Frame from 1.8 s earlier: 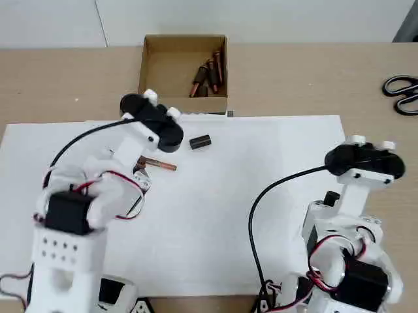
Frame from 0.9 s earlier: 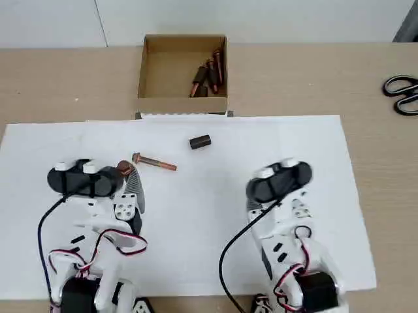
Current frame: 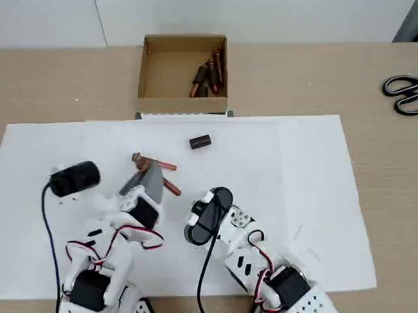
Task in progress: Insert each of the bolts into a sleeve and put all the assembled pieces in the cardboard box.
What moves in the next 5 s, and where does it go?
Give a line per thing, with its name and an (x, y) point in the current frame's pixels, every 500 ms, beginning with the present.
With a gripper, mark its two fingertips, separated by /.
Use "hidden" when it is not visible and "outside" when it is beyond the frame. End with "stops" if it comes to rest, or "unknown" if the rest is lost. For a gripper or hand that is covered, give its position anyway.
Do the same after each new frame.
copper bolt: (160, 179) (181, 188) (187, 192) (193, 199) (199, 205) hidden hidden hidden hidden hidden hidden
left gripper: (146, 167)/(155, 161) (168, 176)/(177, 170) (175, 180)/(185, 176) (181, 189)/(190, 187) (186, 197)/(195, 197) (166, 185)/(193, 193) (121, 178)/(127, 178) (121, 185)/(126, 185) stops
right gripper: (197, 217)/(208, 207) (196, 216)/(207, 207) (195, 216)/(206, 206) (196, 215)/(207, 205) (196, 215)/(208, 205) (197, 215)/(208, 205) (233, 190)/(246, 183) (228, 148)/(241, 141) (204, 82)/(216, 76) (185, 77)/(199, 66) (177, 76)/(199, 50)

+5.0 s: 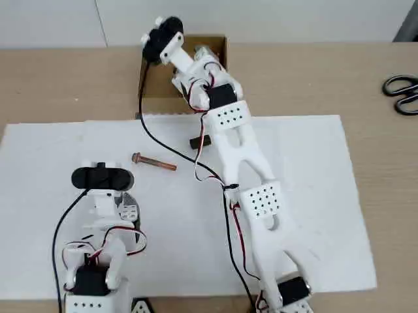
left gripper: (121, 185)/(126, 185) (121, 185)/(126, 185) (121, 185)/(126, 185) (103, 192)/(109, 191) (103, 192)/(109, 191) (103, 191)/(109, 190) (103, 191)/(109, 190) (103, 191)/(109, 190) (103, 191)/(109, 190) (101, 185)/(107, 185) (96, 176)/(103, 175)
right gripper: (177, 76)/(199, 50) (185, 76)/(208, 55) (202, 82)/(221, 67) (210, 123)/(221, 107) (208, 146)/(207, 125) (202, 149)/(198, 130) (201, 153)/(196, 134) (201, 150)/(196, 136) (208, 132)/(209, 121) (239, 137)/(245, 128) (285, 159)/(295, 153)

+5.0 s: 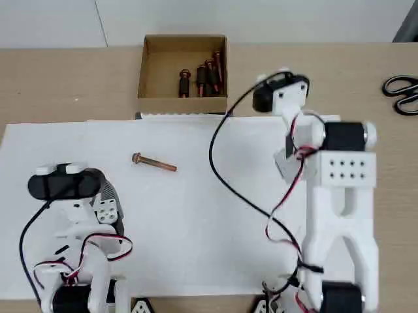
copper bolt: (154, 162) (154, 162) (154, 162) (154, 162) (154, 161) (152, 160) (151, 158) (155, 150) (161, 157) (155, 166) (153, 167)
black sleeve: hidden hidden hidden hidden hidden hidden hidden hidden hidden (261, 185) (241, 190)
left gripper: (96, 176)/(103, 175) (84, 143)/(98, 138) (127, 160)/(141, 150) (135, 166)/(147, 155) (136, 166)/(147, 154) (137, 164)/(147, 152) (139, 156)/(149, 148) (146, 143)/(156, 139) (153, 145)/(165, 143) (146, 157)/(159, 155) (143, 161)/(156, 157)
right gripper: (285, 159)/(295, 153) (305, 206)/(316, 202) (326, 212)/(338, 209) (326, 212)/(338, 209) (326, 212)/(338, 209) (327, 211)/(338, 208) (329, 209)/(342, 207) (331, 208)/(347, 207) (327, 209)/(344, 209) (274, 196)/(290, 192) (234, 196)/(250, 189)

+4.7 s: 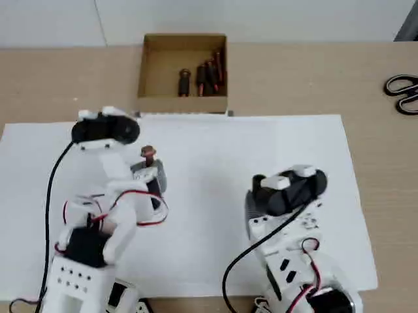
copper bolt: (152, 169) (153, 167) (154, 164) (171, 175) (176, 179) (179, 188) (187, 202) (195, 205) (204, 201) (241, 175) (251, 153)
black sleeve: (261, 185) (228, 194) (195, 202) (193, 201) (195, 197) hidden hidden (192, 201) (201, 198) (238, 182) hidden
left gripper: (143, 162)/(157, 160) (142, 160)/(156, 156) (142, 158)/(155, 152) (159, 166)/(172, 161) (163, 169)/(176, 165) (166, 177)/(180, 174) (172, 190)/(187, 189) (171, 184)/(188, 189) (143, 172)/(156, 173) (124, 181)/(130, 181) (123, 187)/(128, 187)
right gripper: (253, 190)/(269, 185) (222, 200)/(236, 192) (190, 209)/(204, 199) (188, 207)/(201, 197) (189, 203)/(202, 193) (187, 203)/(199, 193) (184, 205)/(197, 194) (186, 205)/(199, 193) (194, 202)/(208, 190) (232, 181)/(247, 173) (231, 129)/(246, 122)

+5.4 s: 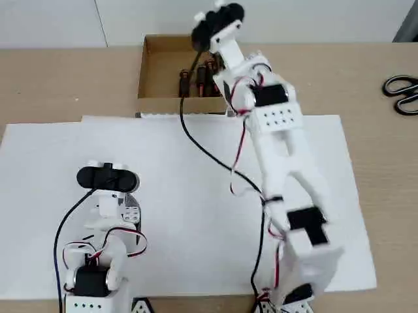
right gripper: (217, 67)/(230, 61) (197, 67)/(208, 58) (189, 68)/(202, 44) (214, 59)/(231, 38) (240, 49)/(262, 30) (277, 41)/(305, 29) (295, 114)/(314, 107) (300, 174)/(312, 174) (294, 195)/(303, 195) (289, 198)/(297, 198) (289, 198)/(297, 198)

